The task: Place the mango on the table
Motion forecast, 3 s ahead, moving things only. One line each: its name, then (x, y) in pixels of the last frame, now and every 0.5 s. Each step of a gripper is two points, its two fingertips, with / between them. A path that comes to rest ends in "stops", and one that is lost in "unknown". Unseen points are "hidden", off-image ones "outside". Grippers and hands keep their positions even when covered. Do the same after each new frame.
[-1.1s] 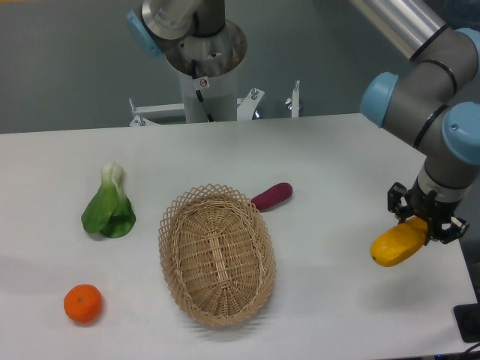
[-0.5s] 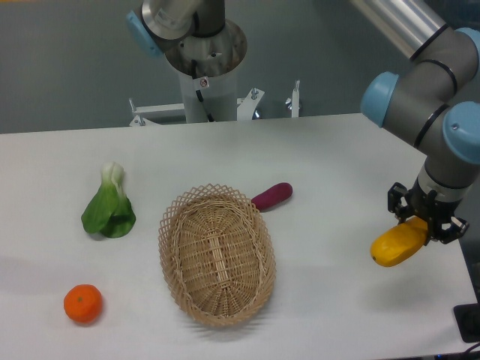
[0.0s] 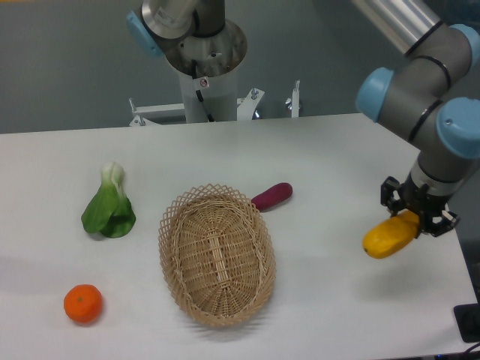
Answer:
yellow mango: (391, 235) (347, 223) (334, 222) (320, 222) (314, 221) stops
gripper: (411, 232)/(404, 228) (367, 218)/(361, 214) (335, 220)/(326, 213) (350, 226)/(321, 200) (369, 227)/(337, 200) (402, 241)/(366, 211) (431, 247)/(391, 218)

